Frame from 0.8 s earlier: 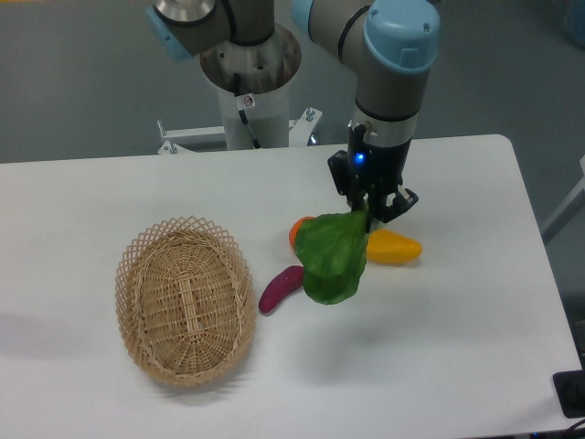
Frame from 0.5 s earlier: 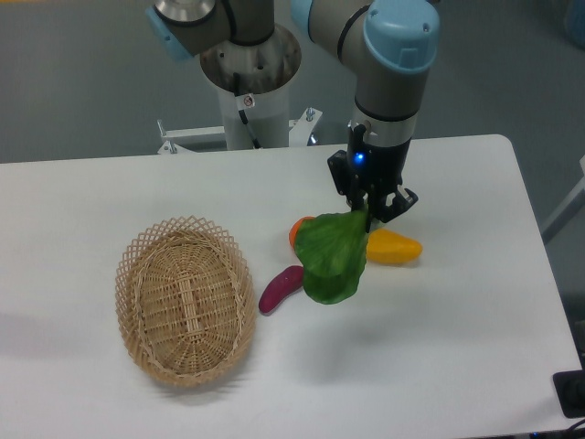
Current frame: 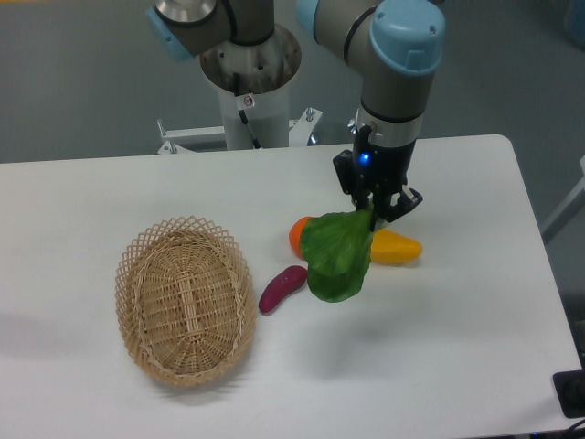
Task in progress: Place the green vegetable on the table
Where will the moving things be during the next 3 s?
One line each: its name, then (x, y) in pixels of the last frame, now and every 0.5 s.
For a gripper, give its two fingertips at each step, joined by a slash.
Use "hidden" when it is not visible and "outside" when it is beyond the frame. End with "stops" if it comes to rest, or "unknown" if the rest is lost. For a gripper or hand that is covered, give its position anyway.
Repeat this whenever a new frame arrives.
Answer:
green leafy vegetable: (338, 253) (361, 259) (383, 264) (399, 279) (402, 299) (401, 307) (401, 307)
gripper: (375, 226)/(361, 217) (392, 224)/(380, 214) (419, 229)/(409, 218) (438, 265)/(427, 256) (432, 282)/(419, 270) (453, 289)/(418, 257) (445, 280)/(402, 249)

